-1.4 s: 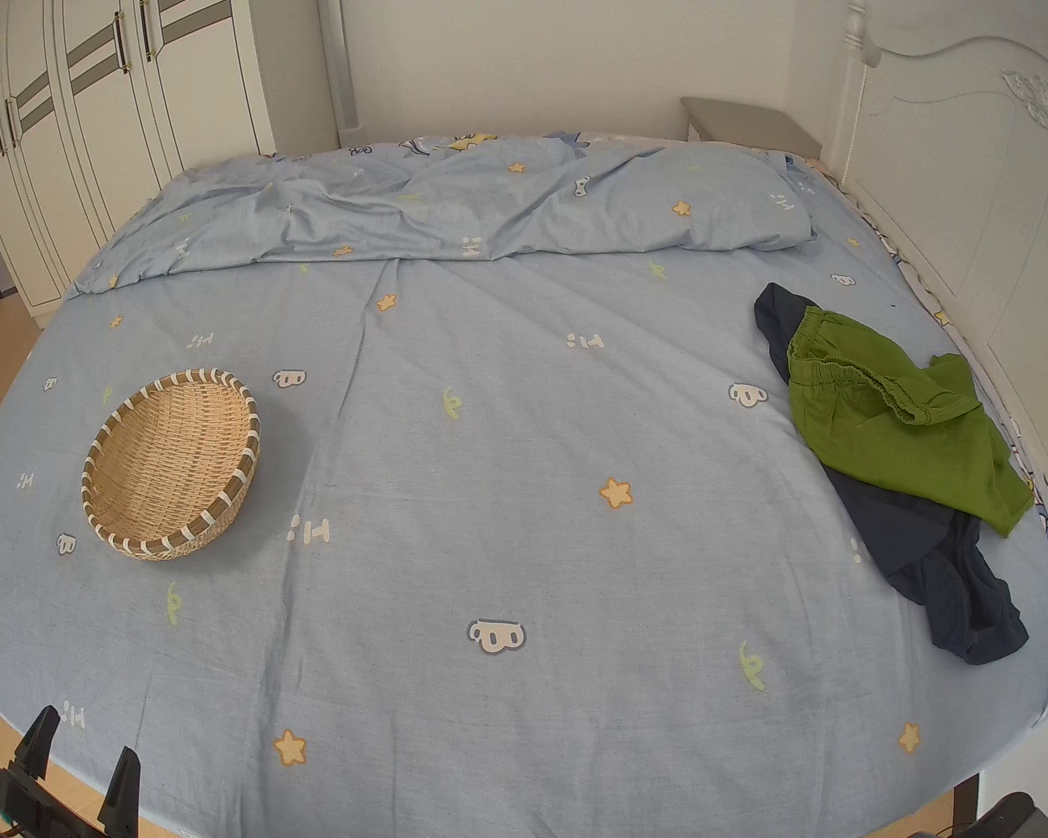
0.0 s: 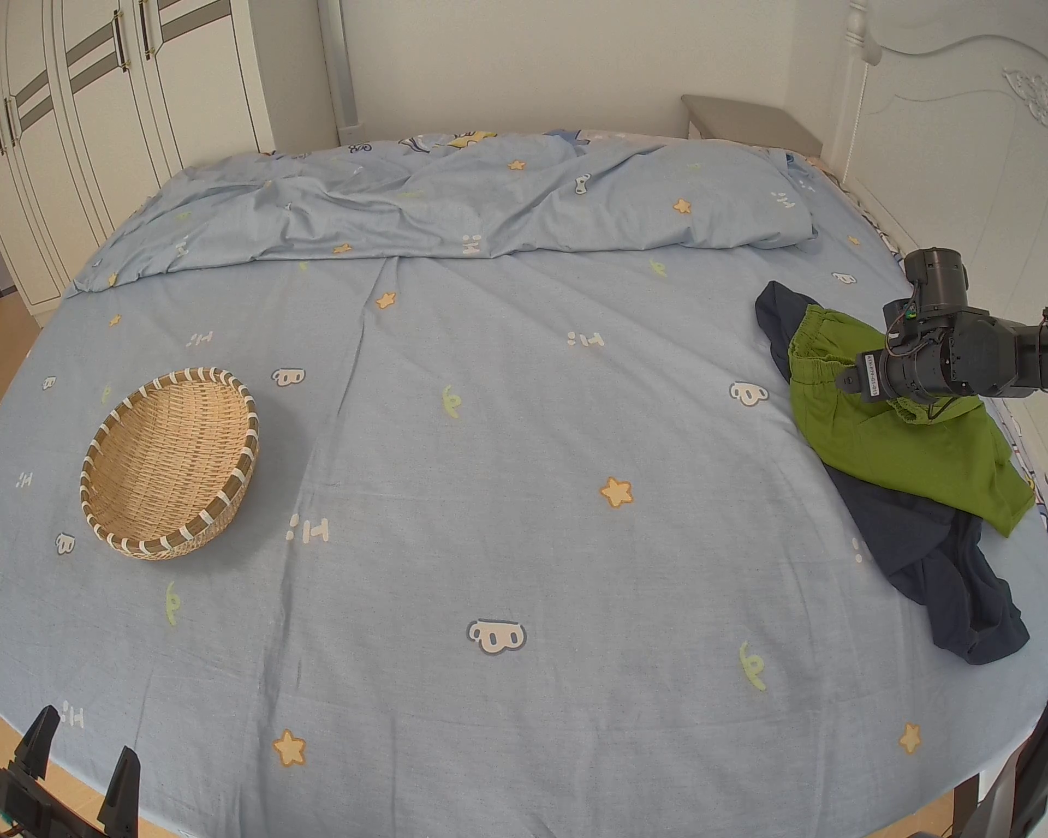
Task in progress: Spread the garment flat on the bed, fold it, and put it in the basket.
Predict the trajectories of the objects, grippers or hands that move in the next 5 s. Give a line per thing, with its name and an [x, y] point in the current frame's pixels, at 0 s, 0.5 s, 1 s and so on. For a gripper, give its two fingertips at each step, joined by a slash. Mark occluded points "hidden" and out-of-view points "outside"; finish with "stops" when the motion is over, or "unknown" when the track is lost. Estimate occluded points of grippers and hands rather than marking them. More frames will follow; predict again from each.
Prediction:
green shorts: [897, 419] [899, 421] [902, 422] [904, 424] [911, 419] [806, 465] [663, 576] [635, 610] stops
robot's left gripper: [50, 703]/[124, 746] [50, 703]/[124, 746] [50, 703]/[124, 746] [50, 703]/[124, 746] [50, 703]/[124, 746] [50, 703]/[124, 746] [50, 703]/[124, 746] [50, 703]/[124, 746] [51, 703]/[125, 747] [31, 689]/[100, 731] [109, 666]/[132, 723]
robot's right gripper: [835, 384]/[896, 370] [841, 390]/[902, 376] [871, 387]/[876, 386] [879, 396]/[885, 395] [858, 404]/[866, 404] [706, 395]/[718, 398] [423, 557]/[524, 547] [442, 568]/[582, 554] [812, 441]/[868, 468] [899, 472]/[939, 491] [882, 502]/[923, 510]

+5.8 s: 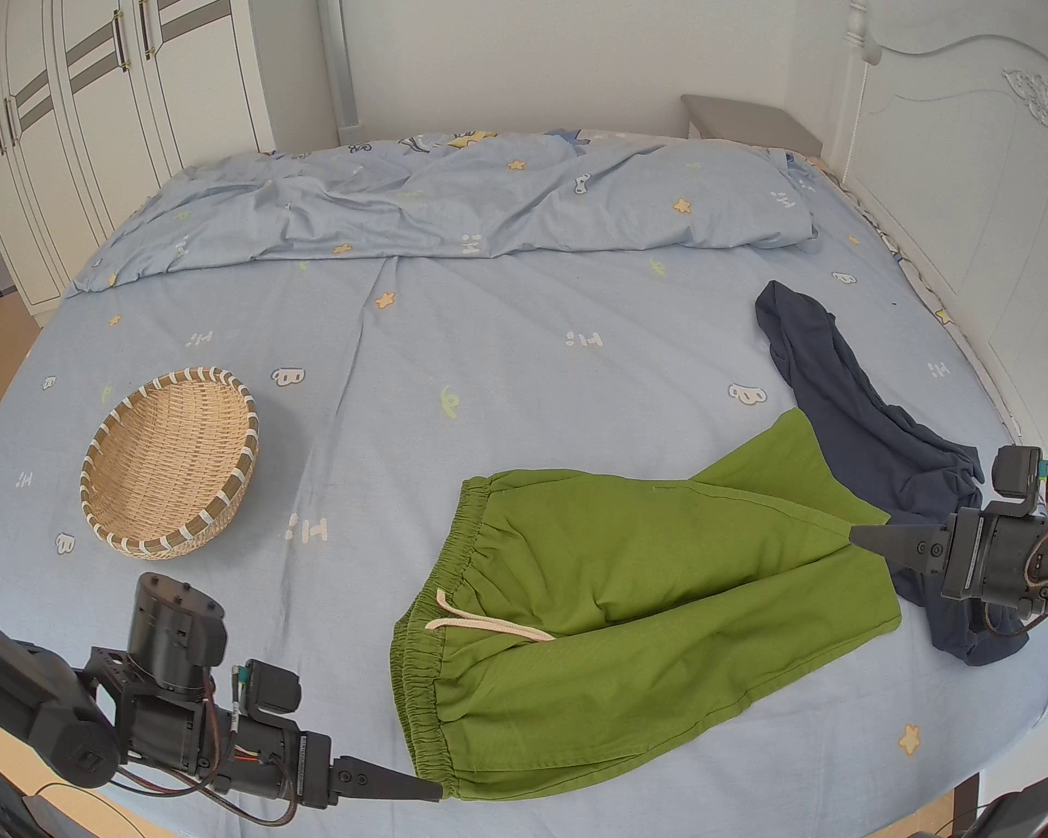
green shorts: [635, 610] [635, 610] [635, 610] [625, 617] [581, 632] [545, 642] [543, 643] [542, 643] [542, 643] [543, 646] [554, 674]
robot's left gripper: [377, 778]/[433, 785] [401, 773]/[464, 776] [430, 763]/[481, 762] [436, 777]/[442, 777] [318, 762]/[322, 760] [271, 757]/[275, 755] [270, 758]/[274, 757] [271, 759]/[275, 757] [271, 759]/[275, 757] [272, 762]/[276, 760] [284, 813]/[289, 812]
robot's right gripper: [848, 537]/[899, 538] [852, 519]/[904, 522] [850, 520]/[903, 524] [851, 523]/[904, 526] [829, 655]/[879, 641] [807, 750]/[852, 736] [775, 740]/[812, 730] [765, 741]/[795, 736] [778, 725]/[793, 725] [794, 726]/[796, 726] [813, 768]/[816, 768]

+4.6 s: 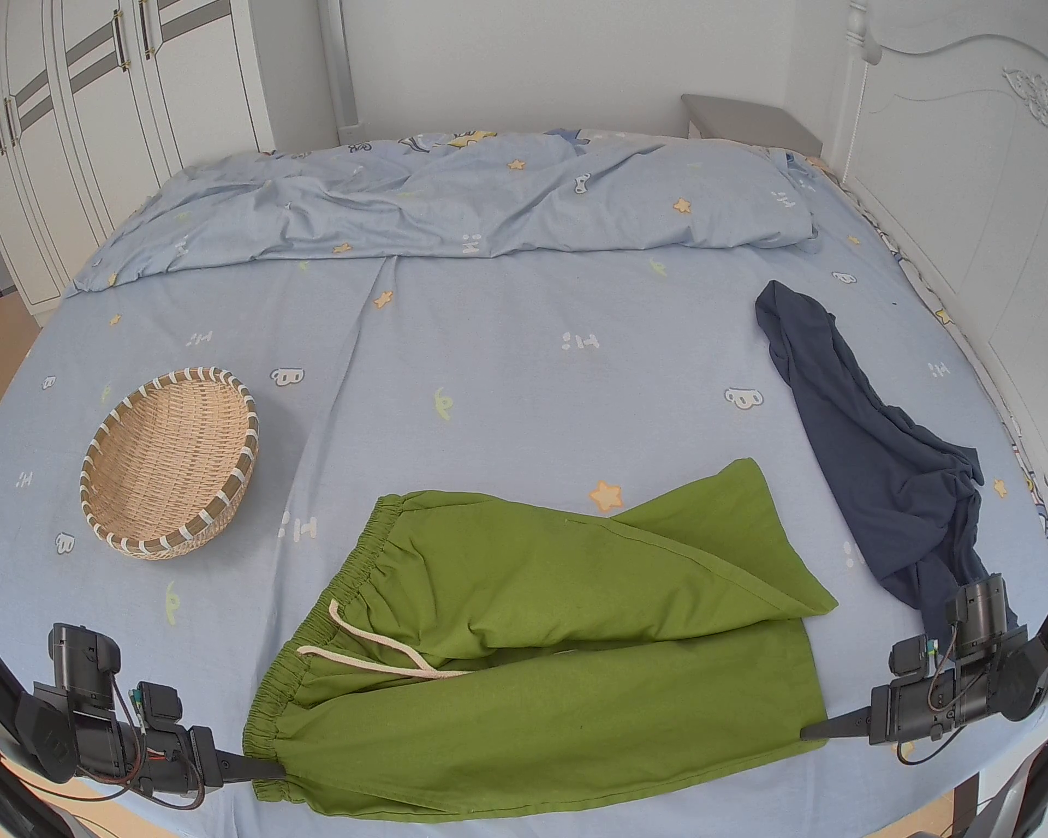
green shorts: [544, 648] [557, 681] stops
robot's left gripper: [273, 765]/[277, 763] [284, 816]/[288, 815] [280, 810]/[285, 810] [272, 819]/[295, 822] [249, 808]/[295, 813] [202, 651]/[240, 646] [284, 496]/[326, 471] [359, 516]/[403, 489] [367, 535]/[412, 508] [387, 534]/[394, 530] [375, 517]/[378, 515]
robot's right gripper: [797, 734]/[799, 735] [815, 772]/[818, 772] [824, 787]/[827, 787] [816, 794]/[835, 790] [815, 774]/[854, 768] [865, 666]/[900, 653] [861, 516]/[891, 500] [834, 507]/[866, 491] [831, 511]/[862, 494] [826, 517]/[858, 499] [824, 520]/[856, 503]

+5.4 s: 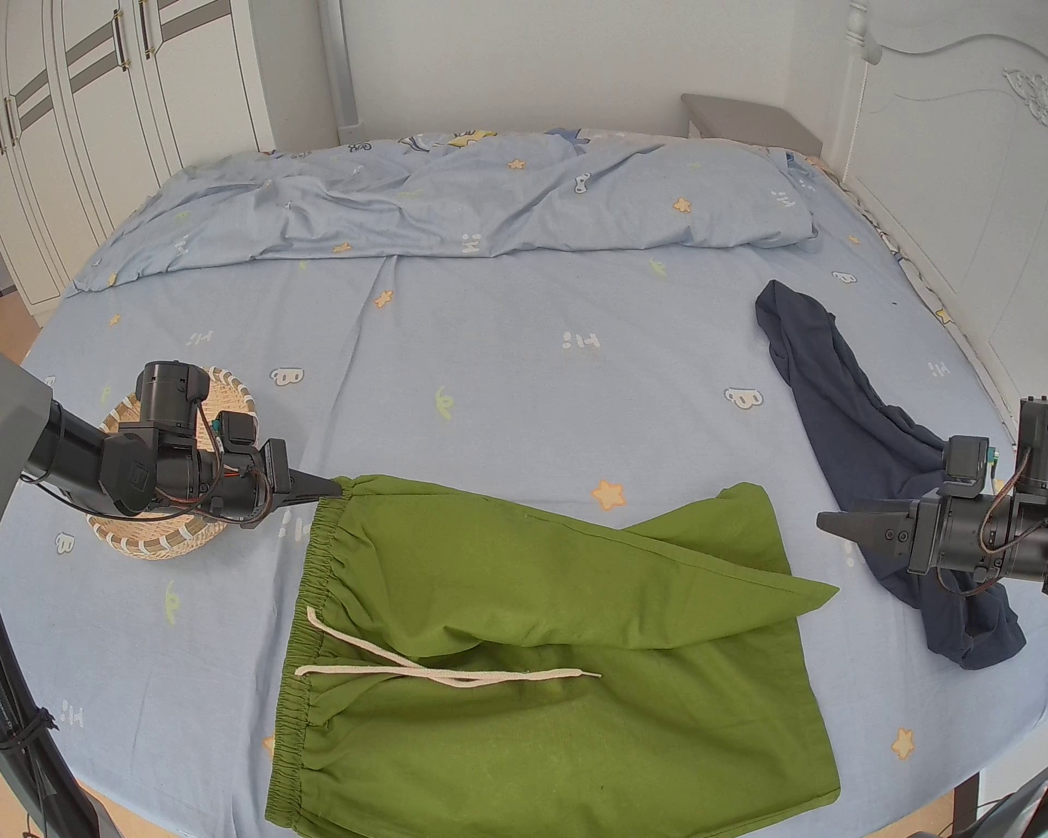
green shorts: [547, 674] [545, 673] [545, 671] [545, 671] [545, 671] [545, 670] [546, 664] [556, 642] [557, 624] [550, 609] [545, 599]
robot's left gripper: [332, 486]/[335, 484] [328, 480]/[331, 477] [325, 479]/[328, 476] [326, 480]/[329, 478] [326, 483]/[329, 481] [325, 485]/[329, 482] [321, 474]/[324, 472] [307, 454]/[310, 451] [302, 444]/[305, 441] [289, 432]/[292, 429] [283, 421]/[286, 419]
robot's right gripper: [815, 522]/[849, 507] [814, 519]/[850, 510] [791, 579]/[828, 565] [773, 588]/[811, 569] [786, 590]/[792, 587] [792, 581]/[795, 579] [816, 595]/[819, 593] [893, 548]/[894, 544] [841, 459]/[843, 457] [803, 395]/[807, 395] [768, 368]/[772, 368]

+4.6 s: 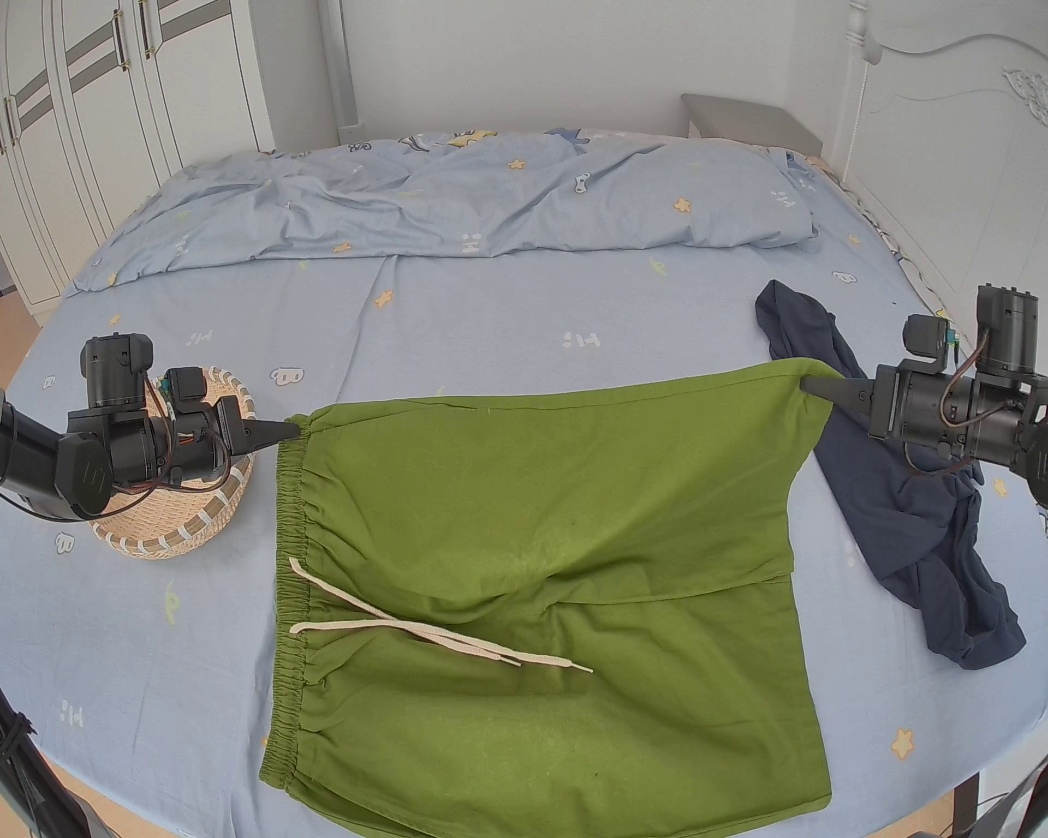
robot's left gripper: [287, 427]/[291, 424] [282, 420]/[285, 418] [285, 409]/[288, 408] [285, 407]/[288, 405] [293, 415]/[296, 414] [284, 424]/[325, 403] [285, 413]/[328, 389] [271, 567]/[306, 526] [269, 726]/[299, 701] [279, 763]/[316, 747] [269, 750]/[305, 726]
robot's right gripper: [797, 386]/[801, 386] [763, 366]/[766, 366] [753, 372]/[756, 373] [747, 377]/[751, 378] [738, 388]/[746, 389] [716, 395]/[759, 402] [739, 393]/[782, 404] [785, 520]/[827, 527] [812, 605]/[852, 601] [807, 616]/[847, 610] [804, 618]/[843, 612]

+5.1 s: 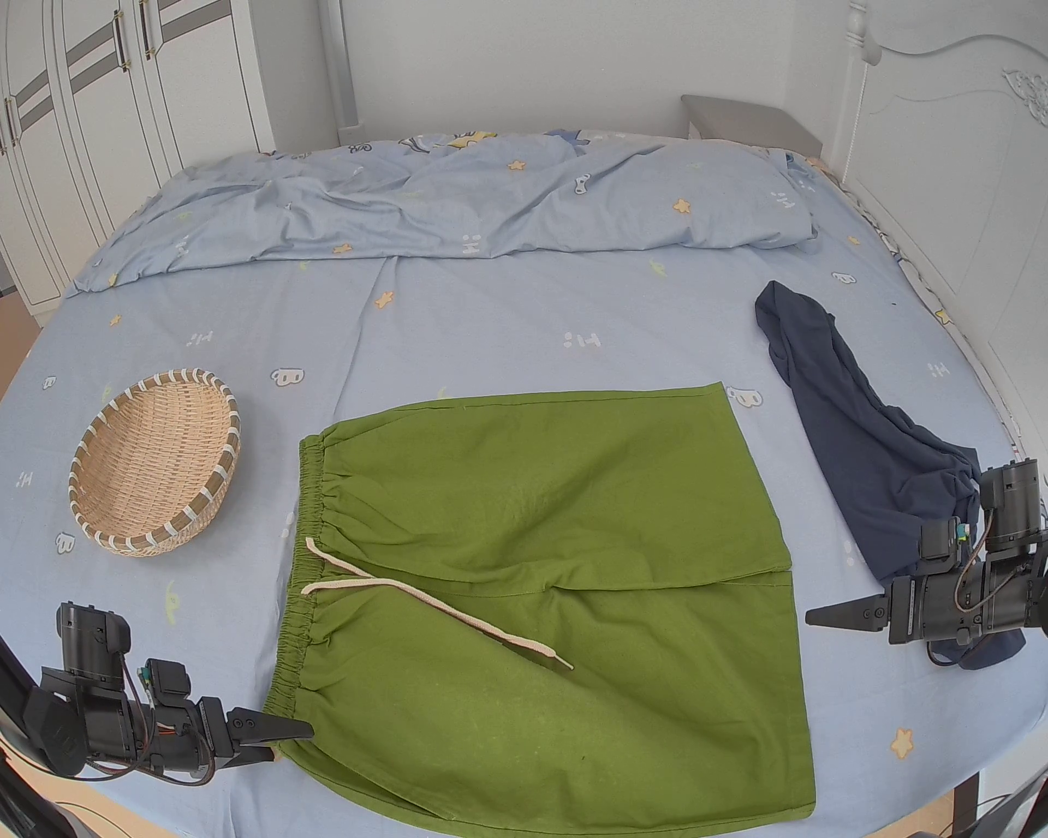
green shorts: [539, 610] [539, 610] [539, 610] [539, 610] [539, 610] [539, 610] [539, 610] [539, 610] [537, 578] [538, 543] [540, 510]
robot's left gripper: [268, 747]/[304, 724] [276, 729]/[296, 716] [285, 733]/[289, 731] [281, 731]/[285, 728] [279, 727]/[283, 725] [279, 727]/[283, 725] [277, 727]/[281, 724] [277, 730]/[281, 728] [265, 707]/[269, 703] [247, 570]/[252, 564] [263, 488]/[268, 481]
robot's right gripper: [803, 619]/[843, 613] [803, 620]/[843, 614] [807, 656]/[847, 652] [788, 764]/[830, 748] [765, 820]/[808, 794] [755, 829]/[793, 803] [777, 817]/[780, 815] [782, 807]/[785, 805] [805, 690]/[808, 690] [825, 490]/[827, 491] [795, 417]/[798, 419]

